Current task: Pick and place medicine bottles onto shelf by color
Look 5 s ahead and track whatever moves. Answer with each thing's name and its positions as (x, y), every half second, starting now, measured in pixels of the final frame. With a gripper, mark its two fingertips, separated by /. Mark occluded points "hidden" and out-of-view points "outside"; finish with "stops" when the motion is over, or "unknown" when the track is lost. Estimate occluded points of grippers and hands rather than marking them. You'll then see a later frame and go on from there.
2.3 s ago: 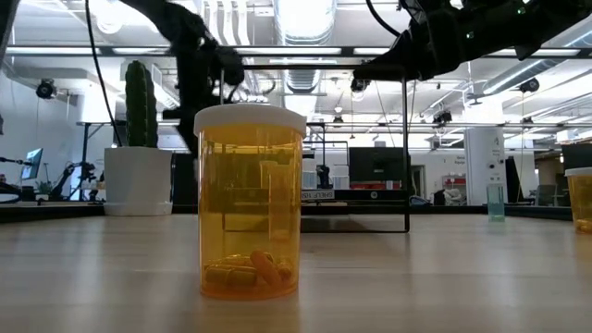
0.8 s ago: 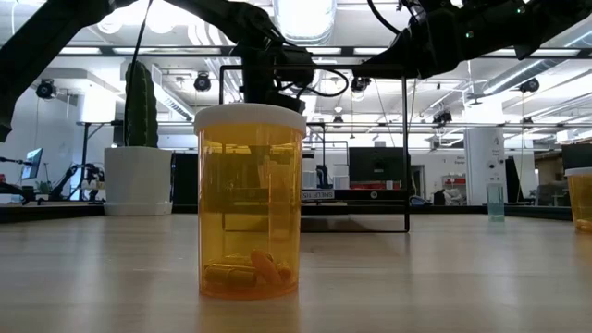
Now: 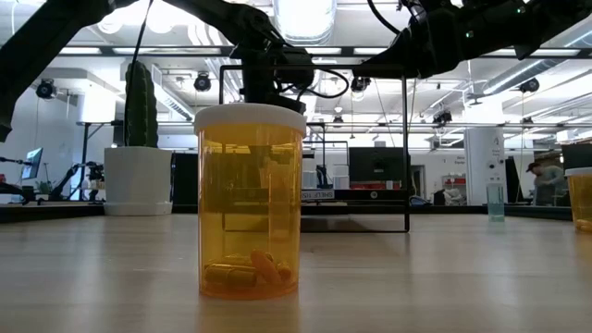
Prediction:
orange pill bottle with capsules: (250, 202) (250, 202) (250, 202) (250, 202) (250, 202) (250, 202) (250, 202) (250, 202) (253, 202) (259, 202) (272, 20)
robot's left gripper: (264, 165)/(259, 166) (265, 165)/(260, 166) (263, 164)/(254, 167) (252, 117)/(243, 119) (240, 76)/(239, 76) (196, 76)/(196, 76) (197, 90)/(196, 90) (198, 95)/(197, 95) (196, 101)/(196, 101) stops
robot's right gripper: (352, 72)/(352, 72) (352, 72)/(352, 72) (352, 72)/(352, 72) (365, 56)/(365, 56) (399, 82)/(399, 82) (488, 55)/(488, 55) outside outside (250, 32)/(216, 94) (247, 104)/(218, 138) outside

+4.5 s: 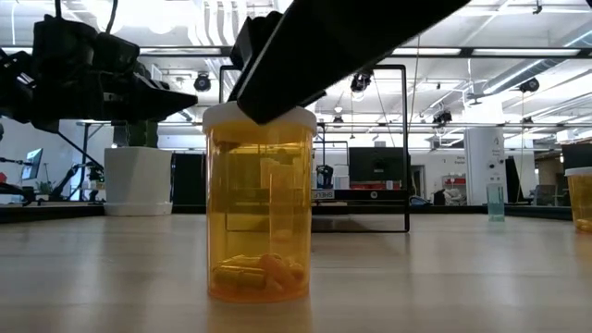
orange pill bottle with capsules: (259, 202) (272, 20) hidden (344, 111) (340, 169) (340, 174) stops
robot's right gripper: (247, 104)/(218, 138) outside outside (335, 111)/(342, 117) (326, 154)/(333, 156) (331, 160)/(340, 162) (325, 126)/(338, 132) (409, 67)/(412, 69) (560, 130)/(554, 126) outside outside

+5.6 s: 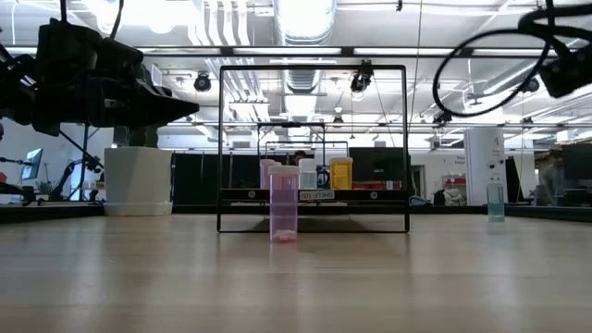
large orange pill bottle: hidden hidden hidden (532, 75) (476, 25) (404, 25) (333, 26) (290, 25) (288, 28) hidden hidden
robot's left gripper: (197, 108)/(197, 108) (197, 108)/(197, 108) (179, 97)/(179, 97) (170, 74)/(170, 74) (203, 35)/(187, 41) (281, 21)/(245, 43) (264, 1)/(206, 28) outside/(222, 21) (265, 5)/(232, 22) outside/(211, 7) outside
robot's right gripper: outside outside outside (552, 68)/(545, 97) (481, 21)/(467, 66) outside/(373, 56) outside/(305, 46) outside/(284, 51) outside/(281, 57) outside/(320, 15) outside

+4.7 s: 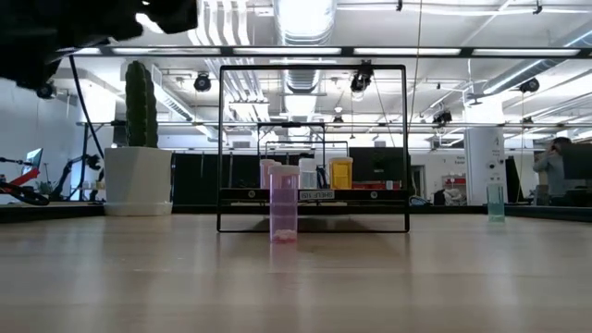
large orange pill bottle: hidden hidden hidden hidden hidden hidden hidden (266, 0) (314, 82) (318, 136) (315, 154)
robot's left gripper: outside outside outside outside outside outside outside outside outside (229, 13)/(224, 8) (222, 9)/(218, 5)
robot's right gripper: outside outside outside outside outside outside outside outside (290, 71)/(300, 77) (296, 121)/(305, 124) (293, 137)/(301, 140)

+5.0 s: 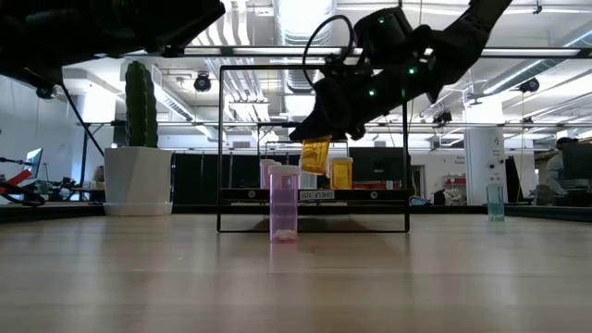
large orange pill bottle: (315, 154) (312, 162) (309, 170) stops
robot's left gripper: (222, 9)/(218, 5) (222, 11)/(218, 7) (222, 11)/(218, 7) (224, 26)/(219, 23) (209, 18)/(207, 17) (198, 34)/(197, 34) (197, 35)/(196, 35) (197, 37)/(196, 37) (196, 38)/(196, 38) stops
robot's right gripper: (293, 137)/(301, 140) (281, 154)/(289, 154) (278, 150)/(290, 151) (271, 108)/(283, 111) (331, 36)/(331, 36) (465, 44)/(451, 57) outside/(552, 99) outside/(589, 141) outside outside outside

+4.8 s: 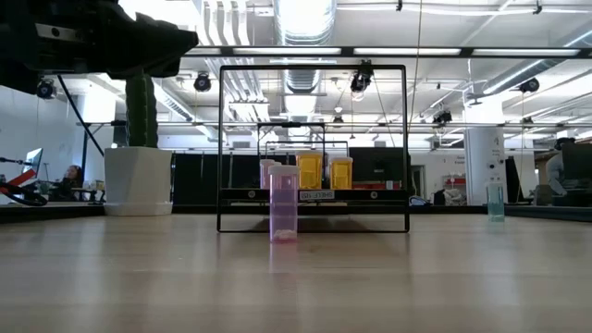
robot's left gripper: (194, 40)/(193, 40) (194, 41)/(193, 41) (193, 42)/(193, 42) (193, 42)/(192, 42) (192, 44)/(191, 44) (189, 42)/(189, 42) (133, 6)/(132, 6) (7, 54)/outside outside outside (26, 71)/outside
robot's right gripper: outside (277, 73)/(281, 77) (265, 148)/(269, 150) (267, 156)/(272, 158) (270, 158)/(275, 159) (276, 108)/(283, 113) (331, 32)/(331, 32) outside (405, 10)/(405, 10) stops

